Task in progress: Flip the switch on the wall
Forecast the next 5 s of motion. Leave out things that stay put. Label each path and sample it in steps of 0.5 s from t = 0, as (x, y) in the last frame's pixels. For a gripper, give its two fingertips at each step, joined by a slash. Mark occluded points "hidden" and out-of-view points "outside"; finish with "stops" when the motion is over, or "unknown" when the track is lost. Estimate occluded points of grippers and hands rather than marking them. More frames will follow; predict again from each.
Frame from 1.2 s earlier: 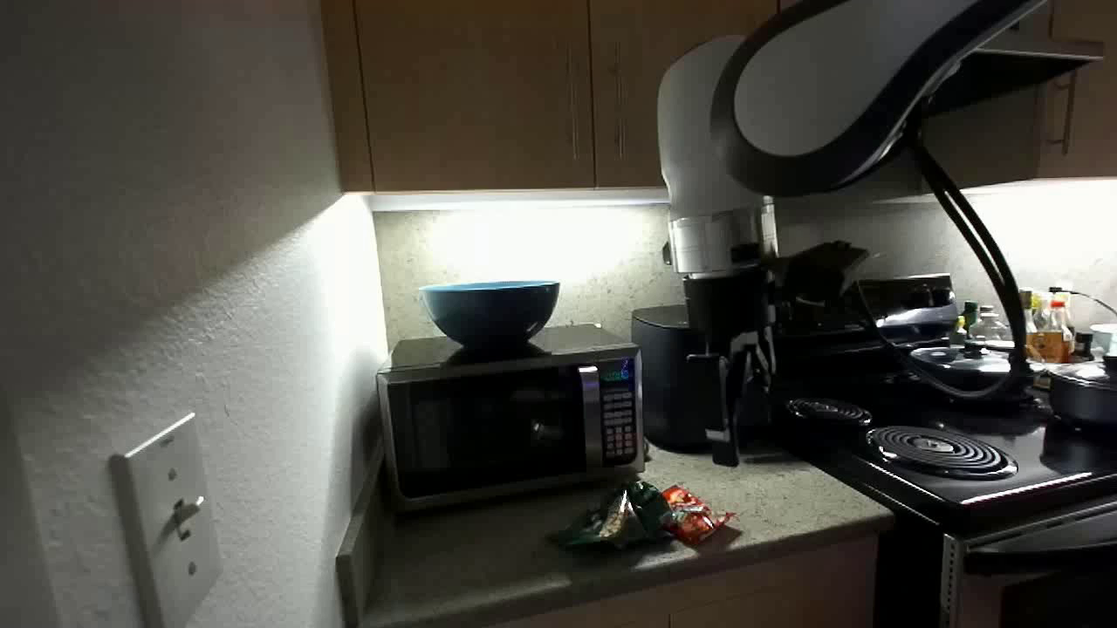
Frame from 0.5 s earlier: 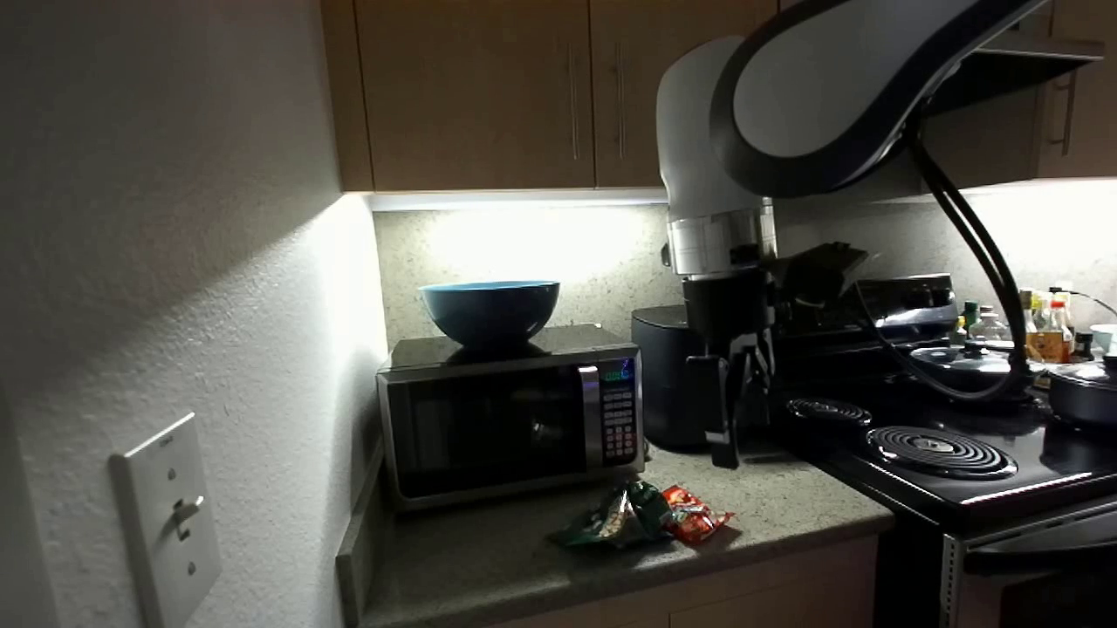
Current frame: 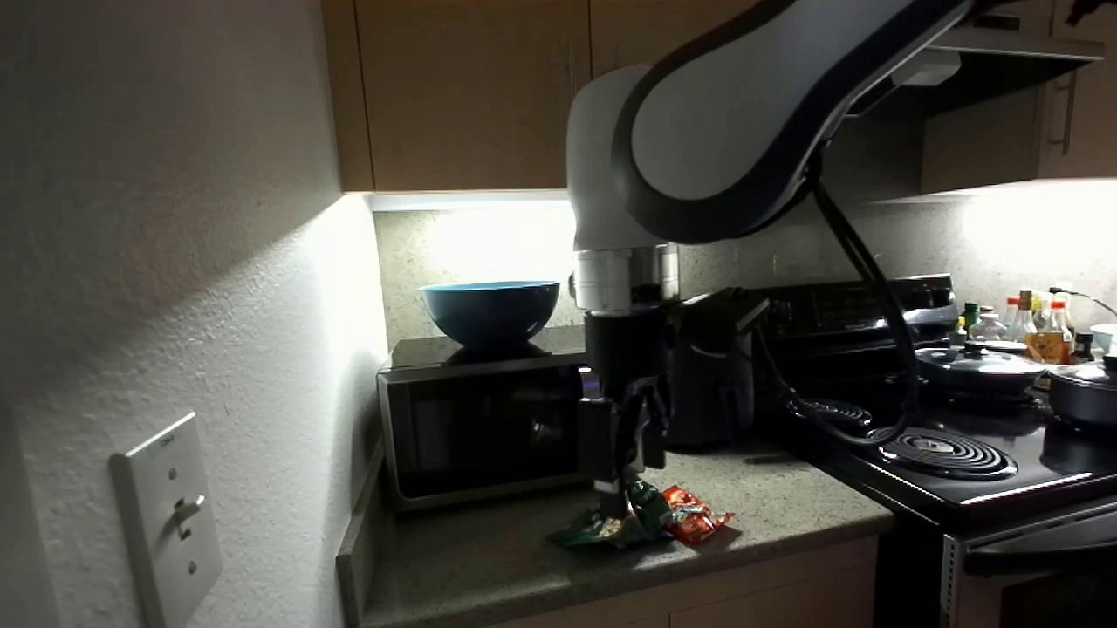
gripper: (657, 467)/(620, 513) (494, 472)/(429, 513) (470, 472)/(397, 510) (359, 406)/(258, 421) (342, 433)/(232, 454) (314, 469)/(181, 501) (346, 453)/(234, 488) (352, 449)/(247, 487) (324, 436)/(205, 471) (330, 464)/(201, 487) (341, 483)/(213, 506)

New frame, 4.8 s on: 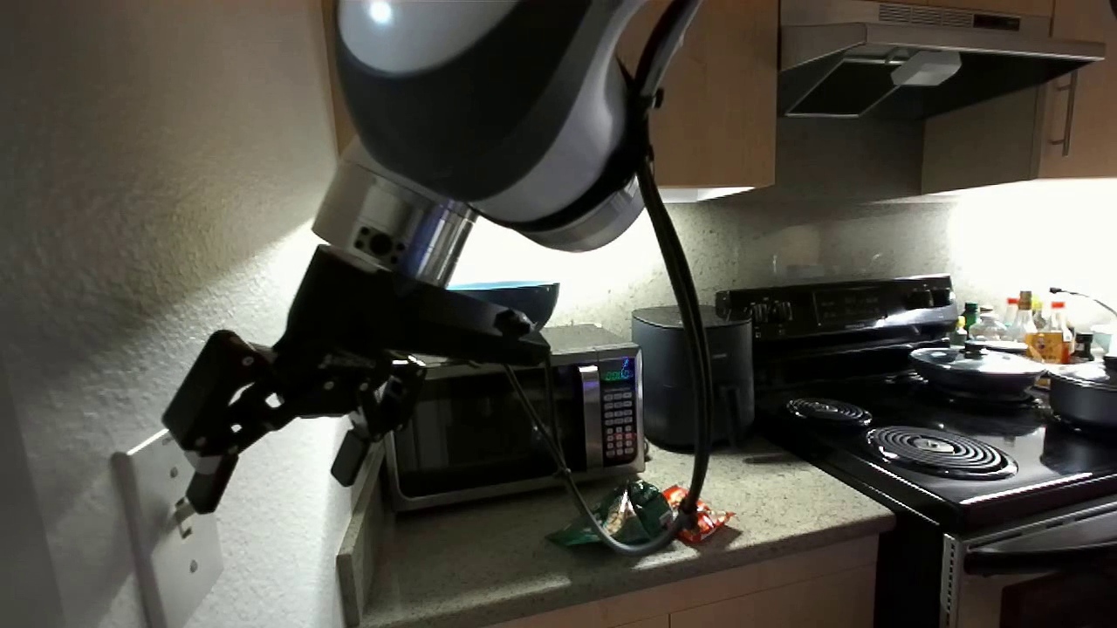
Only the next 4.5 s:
gripper: (337, 480)/(208, 504) (369, 497)/(248, 520) (420, 523)/(319, 549) (410, 508)/(306, 531) (397, 463)/(288, 478) (375, 465)/(256, 480) (338, 461)/(202, 470) (357, 496)/(222, 515) (374, 516)/(245, 533) (395, 526)/(275, 542)

